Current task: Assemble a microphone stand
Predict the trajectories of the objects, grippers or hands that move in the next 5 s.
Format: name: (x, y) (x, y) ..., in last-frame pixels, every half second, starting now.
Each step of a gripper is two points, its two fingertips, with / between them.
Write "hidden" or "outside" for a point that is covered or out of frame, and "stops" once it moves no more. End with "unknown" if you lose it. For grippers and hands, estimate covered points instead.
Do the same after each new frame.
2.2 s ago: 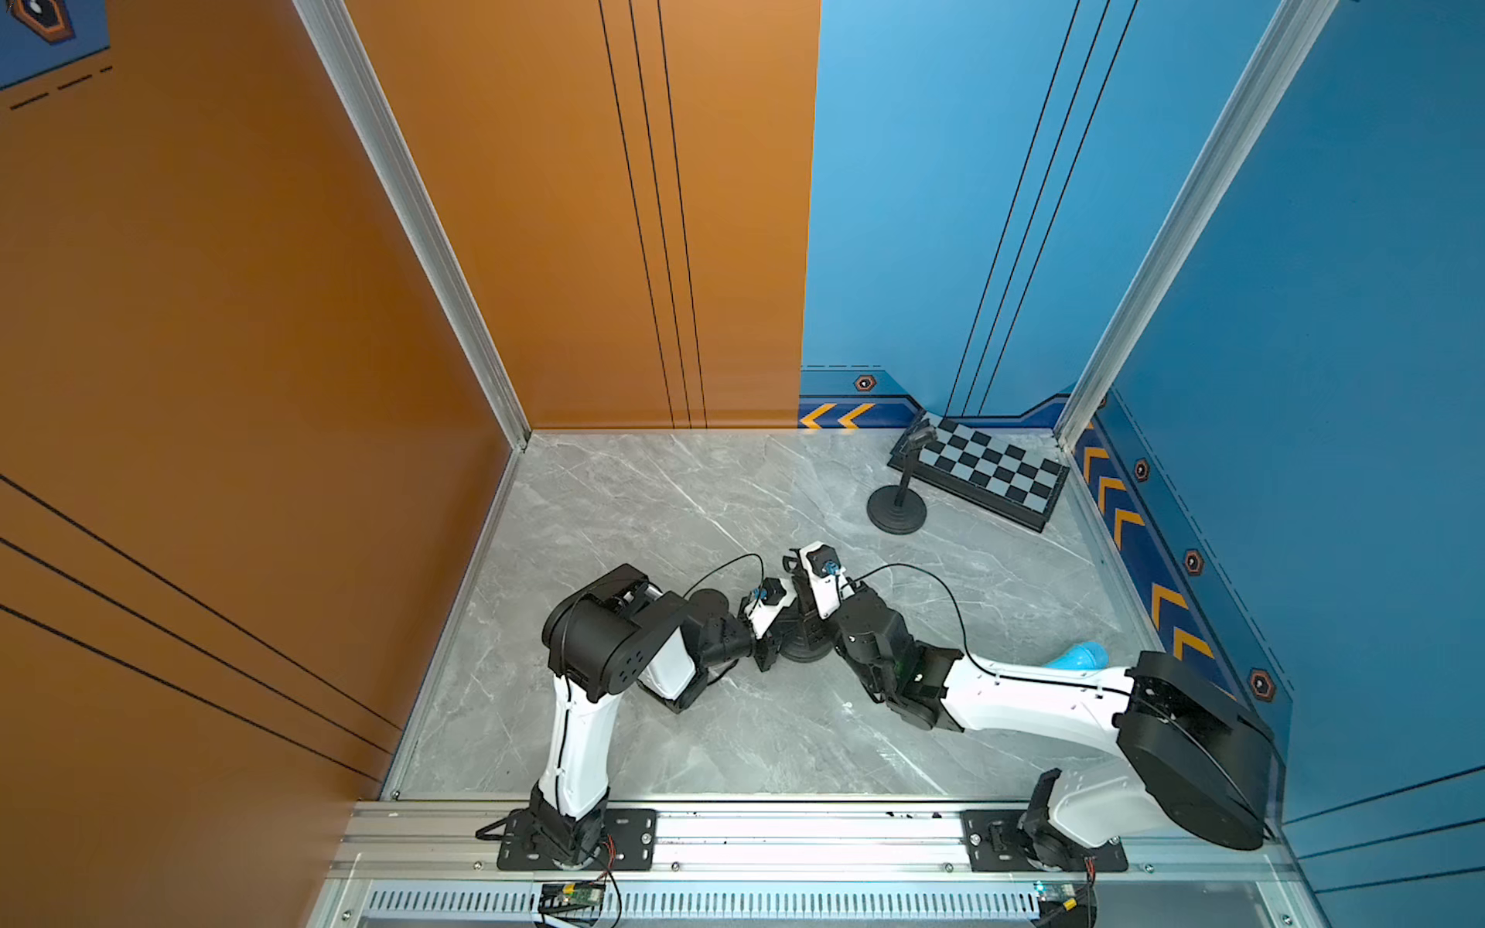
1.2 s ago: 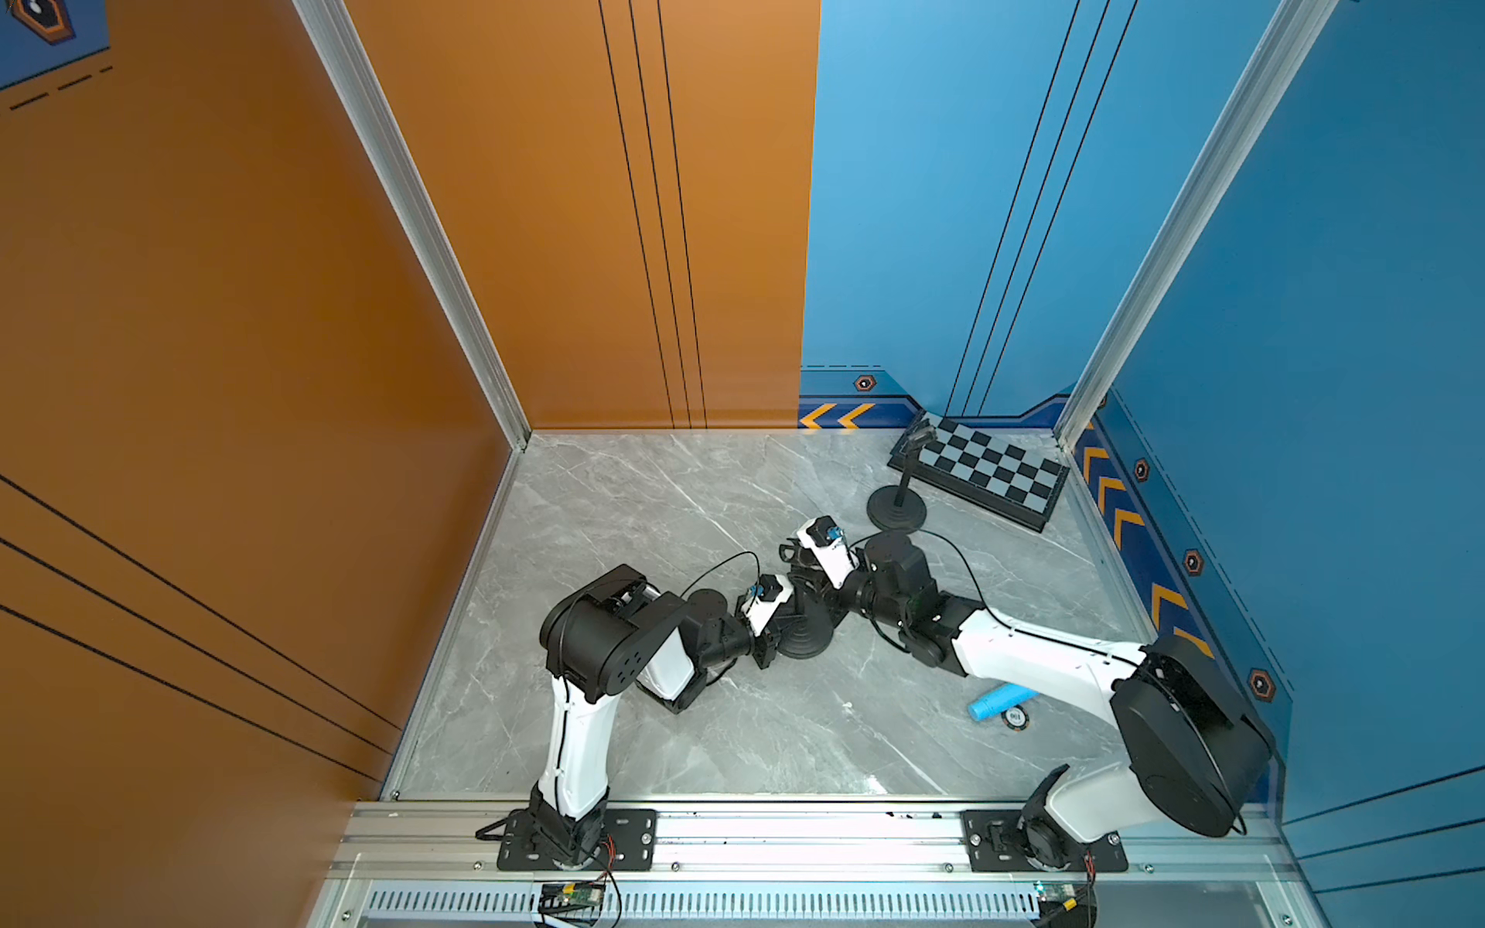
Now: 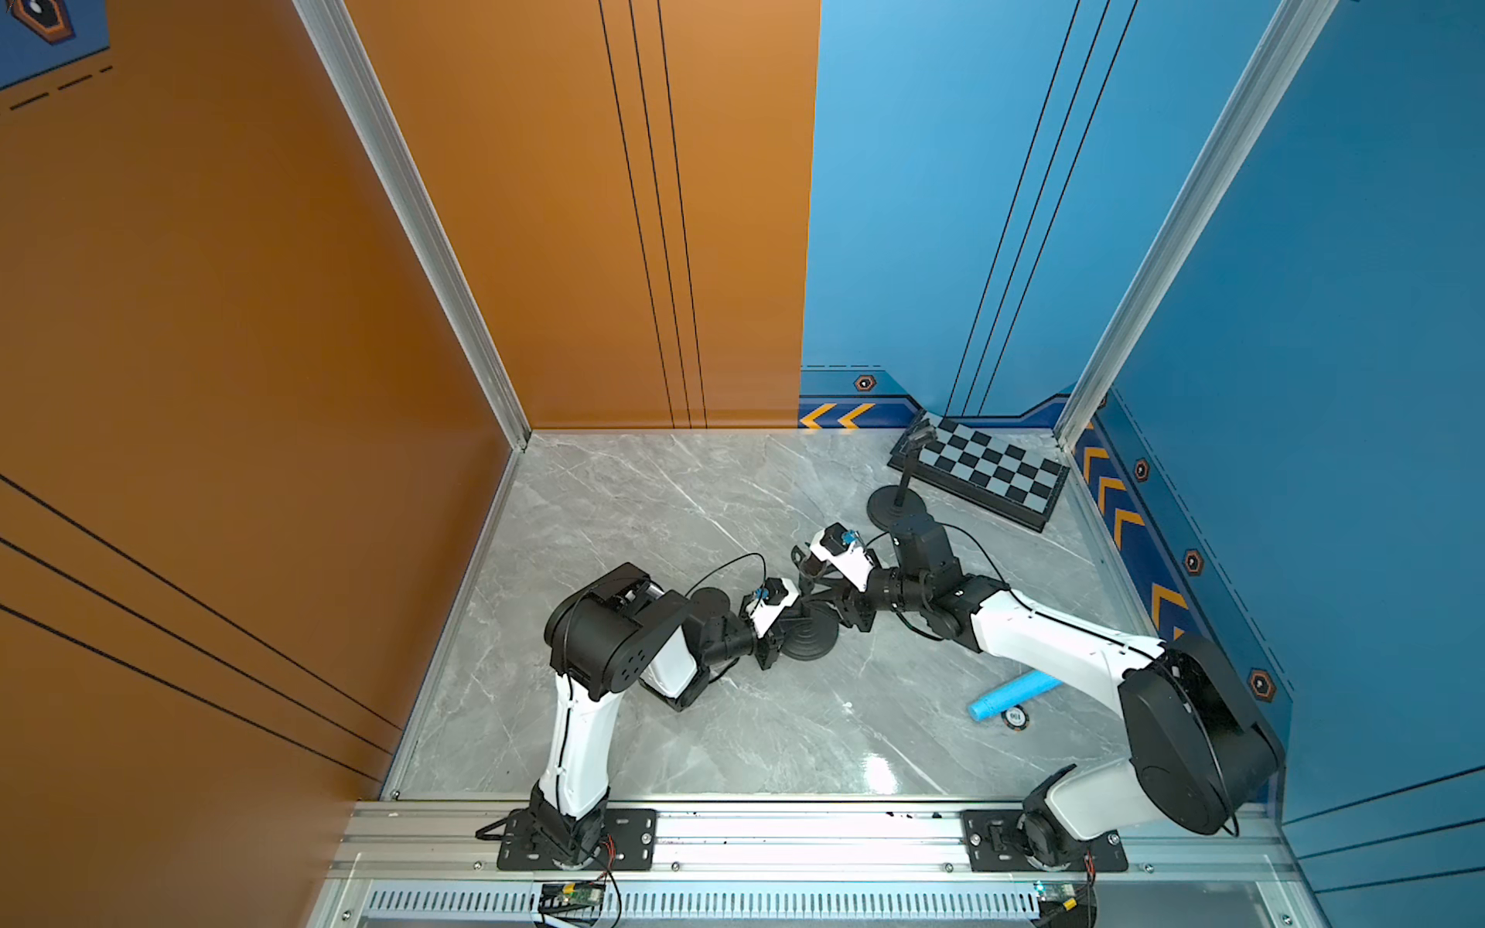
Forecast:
robot's right gripper: (804, 601)/(813, 579) (804, 588)/(812, 566) (802, 584)/(805, 573) (799, 579)/(811, 572) (805, 571)/(817, 552) (799, 578)/(805, 566) (802, 577)/(813, 571) (802, 572)/(824, 553) (797, 569)/(803, 561) (802, 565)/(815, 562) (802, 585)/(818, 566)

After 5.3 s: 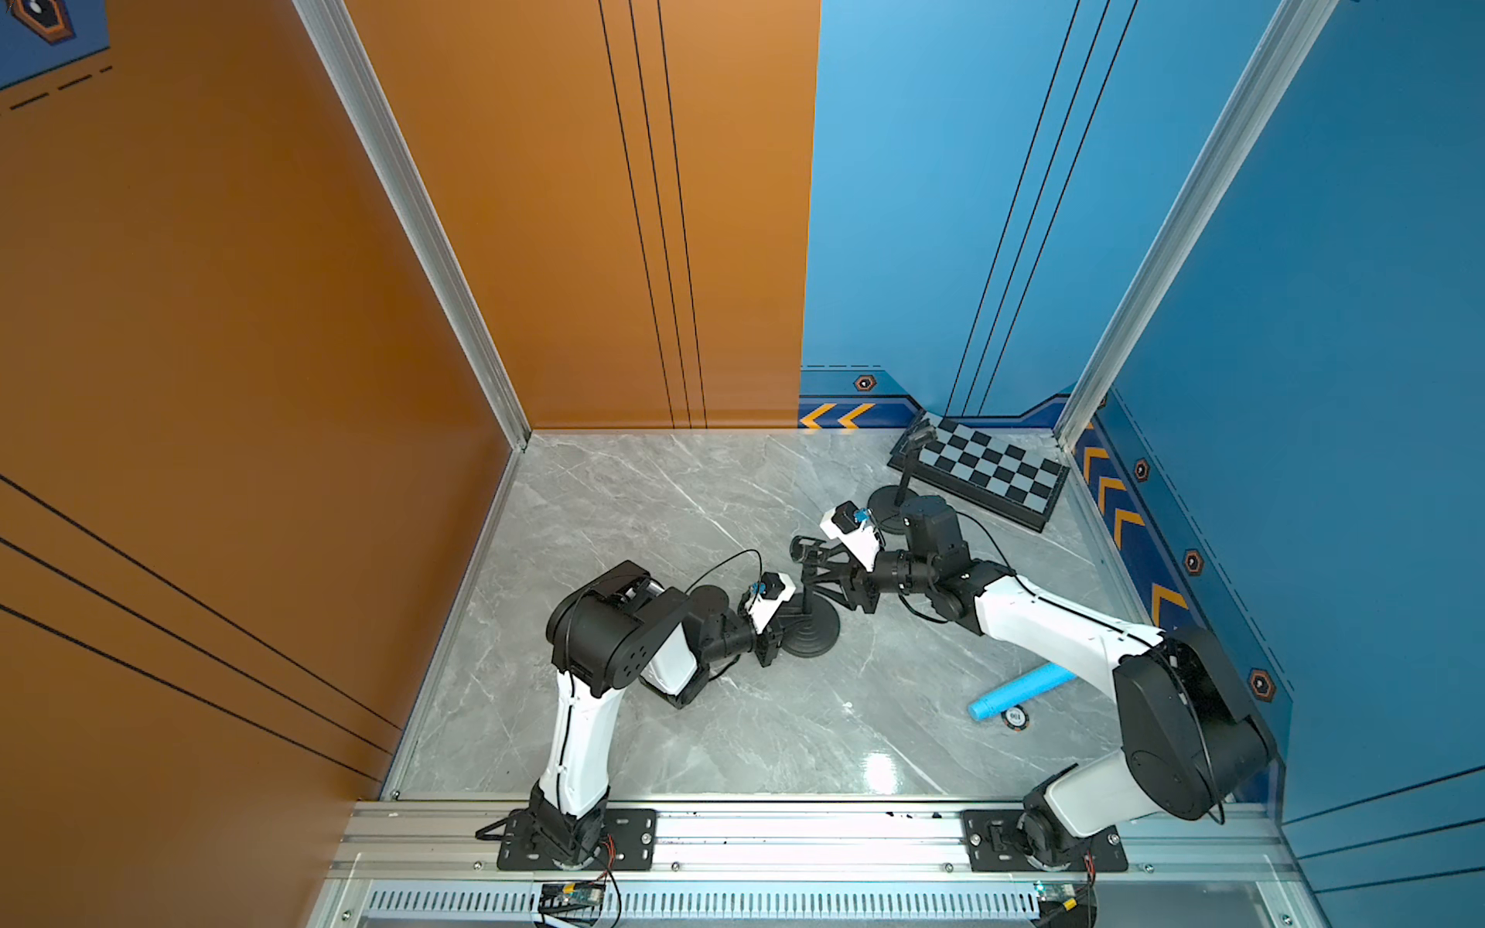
black pole with microphone clip: (807, 571) (807, 568) (808, 573) (809, 569) (805, 571) (812, 575) (814, 575) (812, 573) (817, 573) (815, 569) (828, 547)
robot's left gripper: (806, 612)/(810, 620) (806, 612)/(810, 619) (806, 612)/(810, 620) (805, 611)/(810, 619) (804, 612)/(809, 619) (808, 617)/(812, 625) (807, 617)/(812, 625) (806, 614)/(810, 622) (806, 614)/(811, 622) (791, 608)/(804, 627) (774, 603)/(793, 627)
robot's right gripper: (806, 584)/(815, 563) (803, 570)/(807, 561) (802, 573)/(814, 568) (804, 571)/(817, 555) (797, 573)/(804, 565) (806, 573)/(818, 568) (806, 577)/(825, 558) (807, 574)/(815, 569) (815, 569)/(827, 568) (813, 567)/(825, 566) (824, 550)/(835, 548)

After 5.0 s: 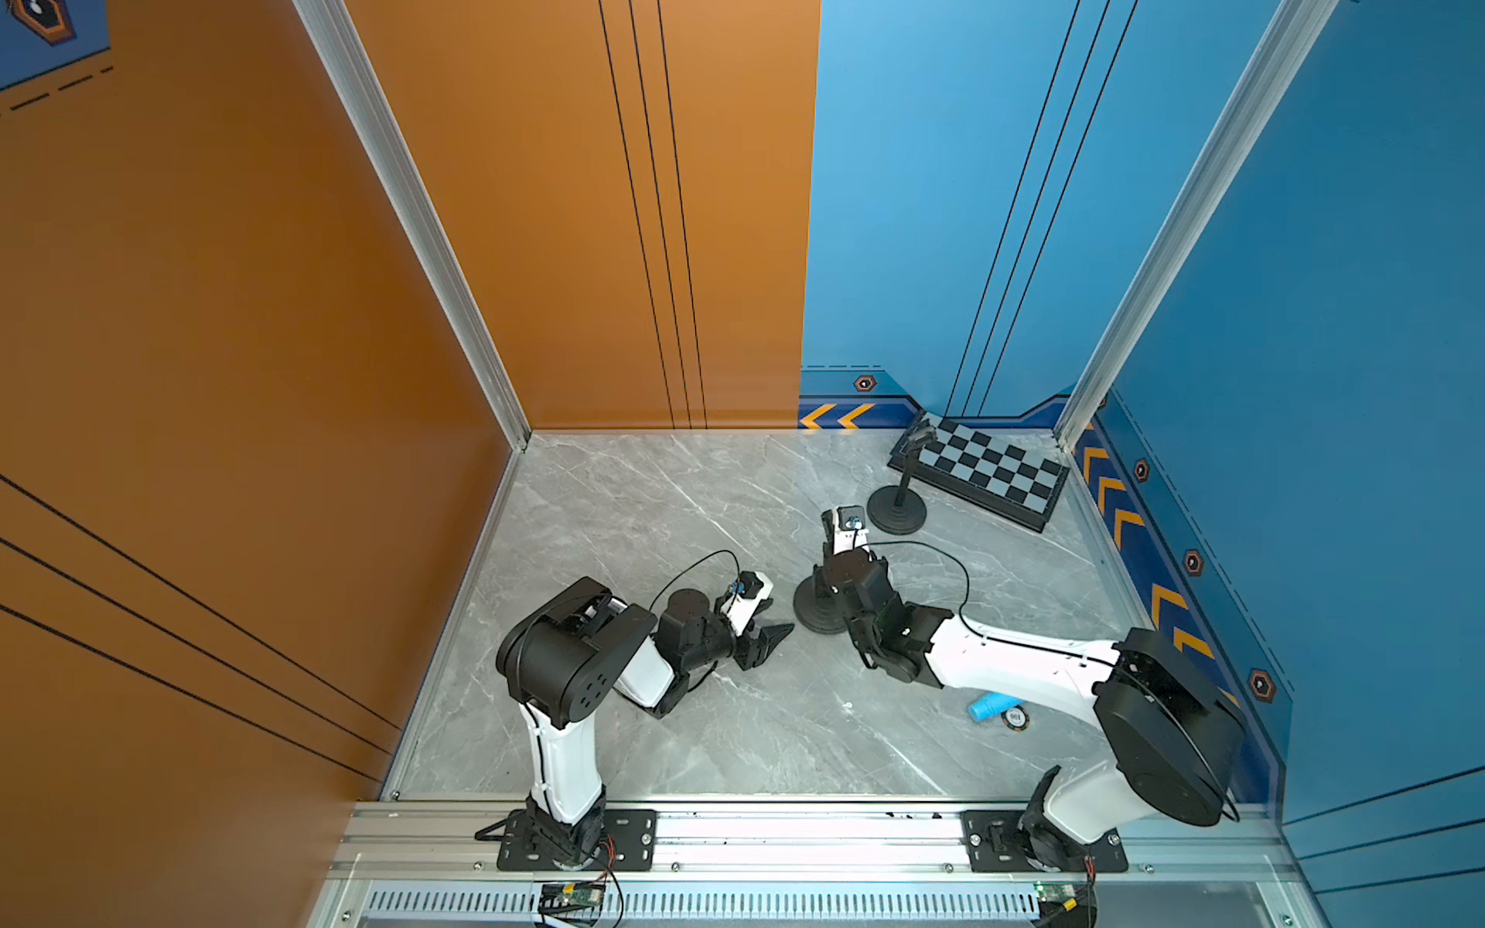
round black stand base: (824, 603) (831, 541) (830, 523) stops
black pole with microphone clip: (828, 545) (834, 485) (833, 468) stops
robot's left gripper: (772, 602)/(792, 627) (762, 600)/(786, 626) (759, 600)/(783, 625) (756, 602)/(781, 627) (748, 583)/(785, 618) (722, 560)/(768, 590) (688, 545)/(741, 567) (589, 561)/(649, 563) stops
robot's right gripper: (827, 545)/(839, 544) (837, 469)/(848, 468) (823, 462)/(833, 460) (819, 463)/(833, 460) (803, 480)/(853, 465) (861, 517)/(917, 493) (955, 544)/(1024, 528) (985, 564)/(1046, 570) (960, 565)/(1016, 568) stops

